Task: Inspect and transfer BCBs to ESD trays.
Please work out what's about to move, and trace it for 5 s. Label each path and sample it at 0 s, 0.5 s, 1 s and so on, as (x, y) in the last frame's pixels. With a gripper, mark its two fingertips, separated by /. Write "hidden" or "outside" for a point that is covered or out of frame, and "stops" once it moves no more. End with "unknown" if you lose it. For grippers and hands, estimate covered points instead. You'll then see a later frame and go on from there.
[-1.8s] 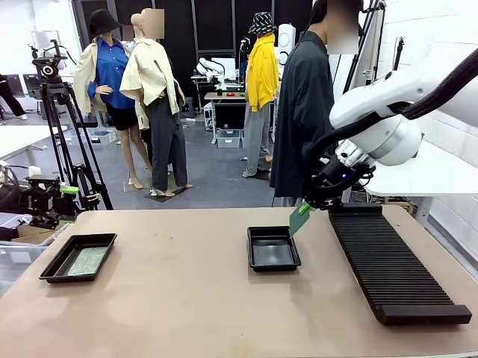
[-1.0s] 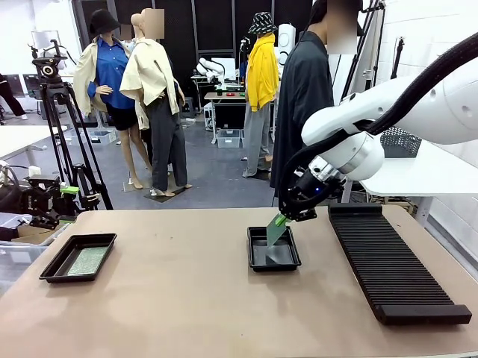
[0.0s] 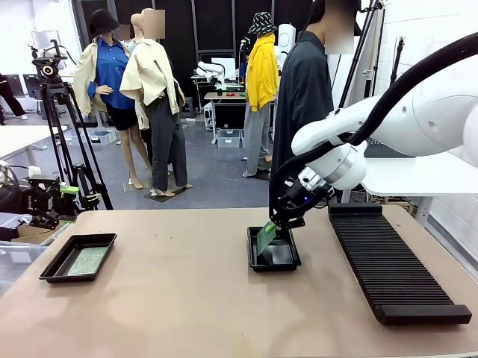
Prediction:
green circuit board: (266, 238) (264, 243) (267, 249) stops
robot's left gripper: (77, 193)/(76, 220) (77, 193)/(76, 220) (77, 193)/(76, 220) (77, 193)/(76, 220) (77, 193)/(76, 220) (77, 193)/(76, 220) (77, 193)/(76, 220) (77, 193)/(76, 220) (77, 193)/(76, 220) (108, 183)/(103, 210) (155, 181)/(144, 206)
robot's right gripper: (269, 231)/(268, 231) (266, 234)/(265, 233) (275, 238)/(262, 230) (292, 230)/(267, 219) (298, 230)/(271, 220) (298, 229)/(271, 220) (298, 229)/(271, 220) (299, 225)/(273, 214) (329, 207)/(309, 186) (356, 208)/(342, 183) (368, 217)/(359, 190)

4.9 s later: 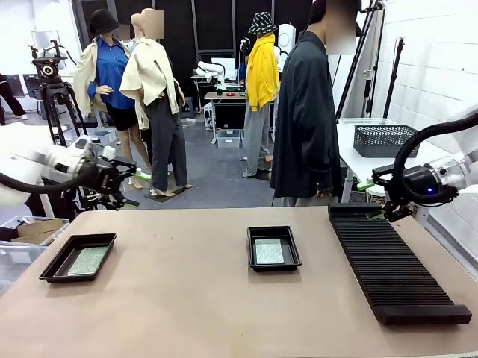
robot's left gripper: (146, 179)/(136, 204) (185, 188)/(169, 209) (214, 197)/(194, 215) (233, 204)/(209, 220) (250, 216)/(223, 229) (259, 225)/(232, 236) (266, 237)/(239, 246) (265, 240)/(239, 246) (260, 245)/(246, 248) (252, 246)/(251, 246) (252, 247)/(251, 247)
robot's right gripper: (367, 216)/(358, 189) (375, 220)/(368, 192) (382, 223)/(376, 195) stops

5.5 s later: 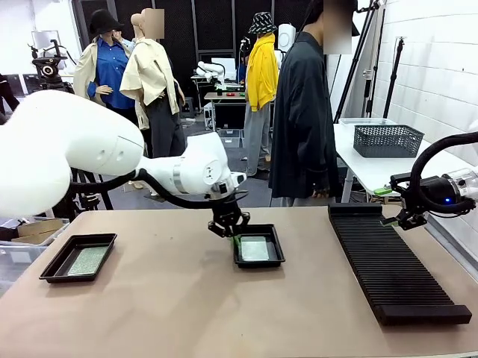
green circuit board: (255, 248) (226, 253) (198, 251) (172, 252) (154, 258) (146, 262) stops
black plastic tray: (258, 246) (226, 251) (195, 248) (167, 249) (148, 255) (139, 259) stops
robot's left gripper: (238, 244)/(237, 244) (209, 247)/(208, 247) (177, 245)/(176, 245) (152, 245)/(151, 245) (131, 252)/(130, 252) (121, 258)/(120, 258) (122, 258)/(117, 259) (131, 241)/(111, 246) (132, 229)/(102, 237) stops

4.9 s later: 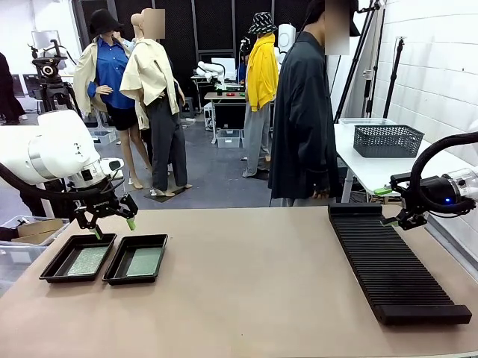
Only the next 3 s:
robot's left gripper: (132, 229)/(102, 238) (132, 229)/(102, 238) (132, 229)/(102, 238) (131, 220)/(103, 232) (89, 190)/(76, 213) (61, 191)/(62, 219) (53, 195)/(56, 224)

